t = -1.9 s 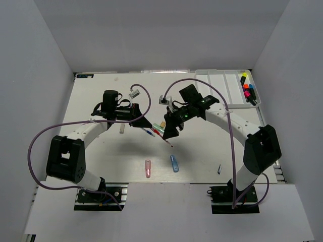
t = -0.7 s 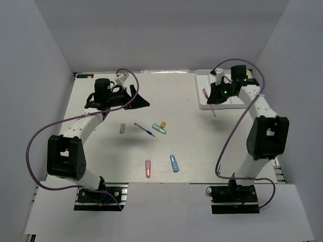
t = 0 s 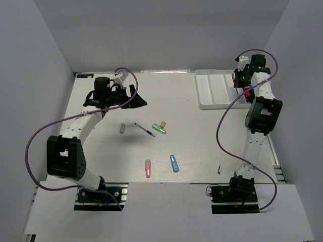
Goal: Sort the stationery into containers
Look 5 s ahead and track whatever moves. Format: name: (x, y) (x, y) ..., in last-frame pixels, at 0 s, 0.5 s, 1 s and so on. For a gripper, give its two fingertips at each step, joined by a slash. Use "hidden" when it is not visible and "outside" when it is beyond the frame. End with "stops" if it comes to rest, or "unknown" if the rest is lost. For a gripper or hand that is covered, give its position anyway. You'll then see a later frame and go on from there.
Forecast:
red pen: (235, 84) (234, 91) stops
blue pen cap: (220, 169) (220, 169) (220, 169) (220, 169) hidden hidden hidden hidden (179, 114) (173, 108) (168, 108)
robot's left gripper: (137, 103)/(146, 103) (136, 106)/(146, 105) (138, 108)/(146, 111) (139, 109)/(146, 112) (140, 110)/(147, 112) (140, 110)/(147, 112) (140, 111)/(147, 113) (142, 110)/(148, 111) (142, 115)/(147, 114) (152, 115)/(152, 115) (162, 114)/(163, 113)
robot's right gripper: (236, 87)/(236, 87) (233, 89)/(240, 87) (231, 127)/(232, 123) (226, 165)/(224, 161) (224, 170)/(220, 162) (221, 172)/(216, 165) (220, 171)/(217, 167) (208, 155)/(207, 154) (179, 115)/(179, 115) (172, 107)/(172, 107) (168, 106)/(168, 107)

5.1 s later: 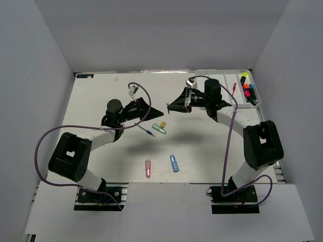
blue pen cap: (168, 108) (166, 110) (164, 110) (165, 110) (165, 112) (167, 110) (168, 111) (170, 112) (170, 111) (180, 108) (190, 106)
robot's left gripper: (162, 113)/(163, 113) (165, 115)/(167, 115) (166, 114)/(167, 114) (167, 114)/(167, 114) (165, 115)/(165, 115) (167, 114)/(167, 114) (168, 116)/(168, 116) (169, 116)/(169, 116) (169, 115)/(169, 115) (168, 115)/(171, 116) (158, 110)/(162, 115)
robot's right gripper: (168, 107)/(168, 108) (165, 108)/(165, 109) (164, 109)/(164, 110) (164, 109)/(165, 110) (169, 107)/(172, 111) (169, 104)/(172, 107) (166, 104)/(169, 106) (165, 106)/(168, 107) (165, 107)/(168, 108) (166, 108)/(167, 108) (188, 101)/(189, 101)

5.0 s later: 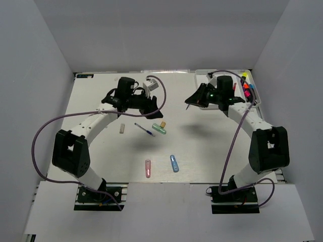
blue pen: (145, 130) (145, 130) (145, 130) (145, 130) (155, 125) (170, 118) (180, 121) (185, 121) (188, 122) (187, 123) (186, 124)
blue pen cap: (188, 106) (202, 104) (208, 104) (209, 105) (210, 102) (212, 96) (210, 92) (201, 98) (194, 102) stops
robot's left gripper: (158, 111)/(163, 116) (144, 127)/(144, 133) (143, 126)/(141, 131) (142, 126)/(140, 131) (141, 130)/(140, 131) (158, 129)/(158, 130) (178, 128)/(178, 128) (183, 124)/(183, 124) (186, 127)/(186, 127) (185, 128)/(186, 128) (185, 130)/(185, 130)
robot's right gripper: (186, 101)/(186, 102) (203, 98)/(204, 98) (207, 99)/(207, 100) (207, 101)/(207, 101) (207, 102)/(207, 102) (209, 97)/(209, 97) (208, 86)/(208, 86) (193, 95)/(193, 95) (190, 96)/(191, 96) stops

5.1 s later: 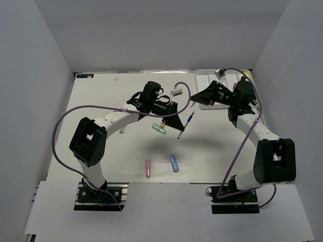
blue pen cap: (193, 104) (193, 105) (193, 107) (193, 107) (193, 106) (193, 107) (193, 108) (192, 109) (192, 109) (191, 108) (189, 110)
robot's left gripper: (184, 130)/(185, 130) (184, 129)/(184, 129) (184, 129)/(184, 129) (184, 128)/(184, 128) (184, 128)/(184, 128) (184, 128)/(184, 128) (183, 127)/(184, 128) (184, 127)/(184, 128) (184, 126)/(184, 127) (184, 124)/(184, 124) (180, 122)/(180, 122)
robot's right gripper: (190, 97)/(190, 97) (190, 99)/(190, 99) (190, 100)/(190, 101) (190, 101)/(190, 101) (190, 99)/(190, 100) (190, 100)/(190, 101) (190, 100)/(190, 101) (189, 102)/(189, 102) (187, 104)/(187, 104) stops

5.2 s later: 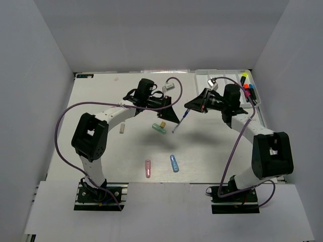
blue pen: (181, 120) (187, 154) (187, 154) (187, 154) (187, 154) (187, 150) (188, 145) (188, 140) (188, 138) stops
blue pen cap: (188, 111) (188, 117) (200, 117) (219, 119) (223, 118) (225, 118) (227, 118) (229, 118) stops
robot's left gripper: (179, 121)/(179, 121) (177, 118)/(179, 119) (172, 129)/(174, 133) (180, 149)/(184, 153) (178, 147)/(189, 148) (181, 149)/(186, 150) (188, 141)/(189, 142) (191, 134)/(194, 138) (186, 139)/(189, 143) (184, 141)/(187, 144) (181, 142)/(184, 146)
robot's right gripper: (184, 105)/(184, 106) (184, 112)/(185, 113) (196, 113)/(196, 113) (218, 114)/(219, 115) (221, 114)/(222, 114) (224, 114)/(225, 114) (227, 114)/(228, 114) stops

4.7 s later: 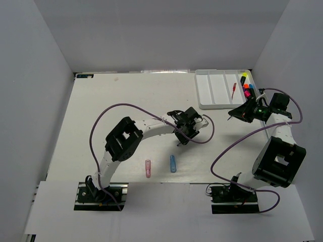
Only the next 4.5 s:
blue pen: (188, 137) (188, 137) (185, 143) (191, 143) (193, 139) (189, 133) stops
blue pen cap: (230, 117) (230, 117) (228, 113) (212, 114) (204, 116) (202, 118) (200, 117) (198, 117) stops
robot's left gripper: (182, 142)/(185, 146) (182, 143)/(183, 145) (178, 149)/(178, 149) (189, 145)/(189, 145) (190, 144)/(190, 144) (185, 137)/(185, 137) stops
robot's right gripper: (229, 112)/(230, 113) (229, 112)/(230, 113) (228, 108)/(229, 109) (209, 110)/(209, 110) (201, 110)/(201, 110) (200, 112)/(200, 112) (199, 111)/(199, 112) (196, 112)/(196, 112) stops

